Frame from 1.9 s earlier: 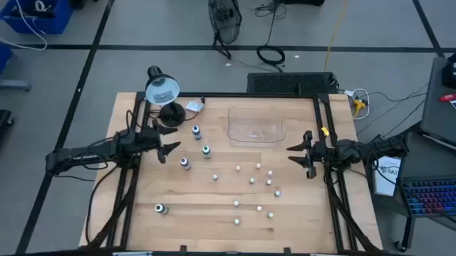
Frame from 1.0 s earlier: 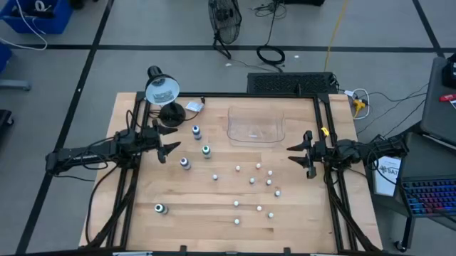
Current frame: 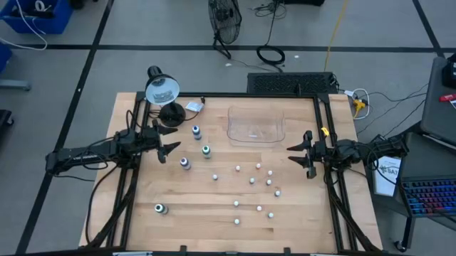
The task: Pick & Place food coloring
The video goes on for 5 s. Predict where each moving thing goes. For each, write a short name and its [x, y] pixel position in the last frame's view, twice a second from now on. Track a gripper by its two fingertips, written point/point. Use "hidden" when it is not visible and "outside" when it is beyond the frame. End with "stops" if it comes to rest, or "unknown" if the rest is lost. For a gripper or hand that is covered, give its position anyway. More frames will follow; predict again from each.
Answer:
robot's right gripper: [290, 154]/[290, 148] [290, 154]/[290, 148] [295, 149]/[294, 144] [286, 161]/[284, 157] [272, 193]/[277, 189] [283, 198]/[287, 193] [276, 193]/[281, 188] [275, 194]/[280, 188] [277, 194]/[280, 190] [276, 191]/[277, 190] [268, 187]/[269, 185]

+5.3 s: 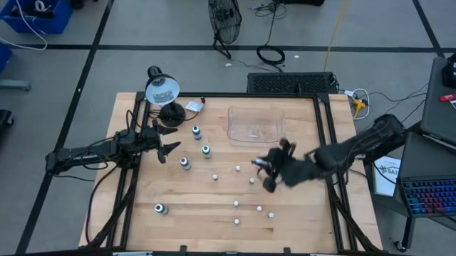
small blue food coloring bottle: [260, 163] hidden hidden hidden hidden hidden hidden [262, 132] stops
robot's right gripper: [256, 158]/[257, 156] [235, 111]/[236, 108] [262, 124]/[263, 122] [261, 130]/[262, 129] [262, 129]/[263, 128] [261, 131]/[266, 127] [257, 133]/[261, 128] [271, 193]/[275, 187] [273, 218]/[277, 213] [269, 216]/[274, 211] [268, 217]/[272, 212]

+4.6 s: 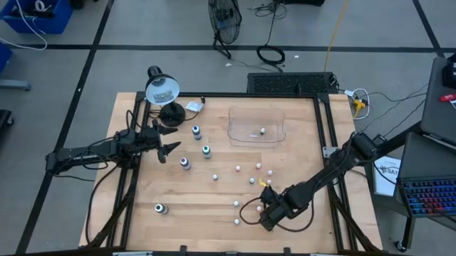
robot's right gripper: [269, 216]/[273, 211] [268, 217]/[272, 212] [269, 215]/[271, 214] [265, 209]/[266, 207] [250, 150]/[250, 147] [233, 94]/[234, 92] [259, 117]/[260, 116] [273, 128]/[274, 127] [269, 133]/[270, 132] [268, 135]/[269, 134] [266, 135]/[271, 130]

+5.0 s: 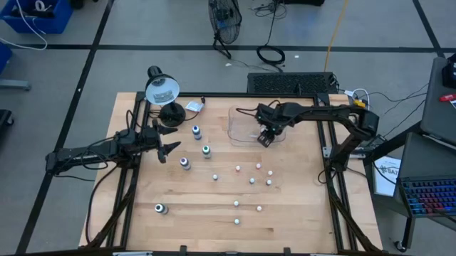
robot's right gripper: [266, 135]/[271, 130] [260, 142]/[263, 137] [264, 183]/[264, 177] [268, 188]/[268, 183] [269, 188]/[270, 181] [269, 190]/[270, 182] [270, 190]/[271, 182] [267, 184]/[268, 177] stops

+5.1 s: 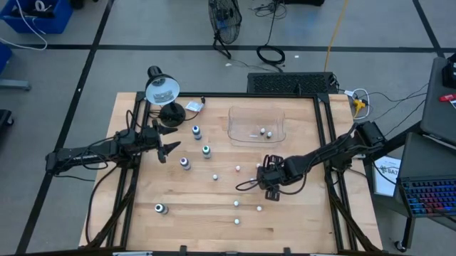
robot's right gripper: [265, 183]/[266, 176] [265, 184]/[266, 177] [266, 184]/[266, 179] [262, 183]/[263, 181] [241, 152]/[242, 149] [252, 117]/[253, 115] [249, 125]/[250, 123] [249, 124]/[250, 122] [249, 127]/[252, 123] [252, 125]/[255, 121] [268, 163]/[272, 158]

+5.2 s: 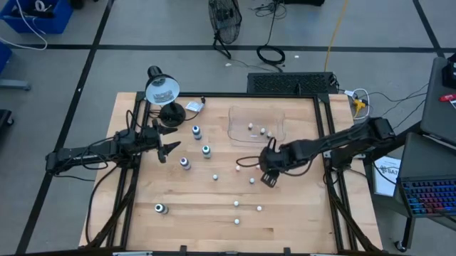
small blue food coloring bottle: [262, 132] [262, 132] [262, 132] [262, 132] [262, 132] hidden hidden [262, 132] [264, 134] [264, 141] [264, 142]
small dark food coloring bottle: [250, 127] [250, 127] [250, 127] [250, 127] [250, 127] hidden hidden hidden hidden hidden [252, 137]
robot's right gripper: [266, 171]/[270, 166] [267, 176]/[270, 171] [266, 174]/[268, 170] [266, 173]/[267, 171] [263, 172]/[264, 170] [246, 135]/[247, 133] [251, 133]/[252, 131] [246, 136]/[247, 135] [245, 137]/[248, 132] [244, 135]/[246, 130] [251, 194]/[252, 188]

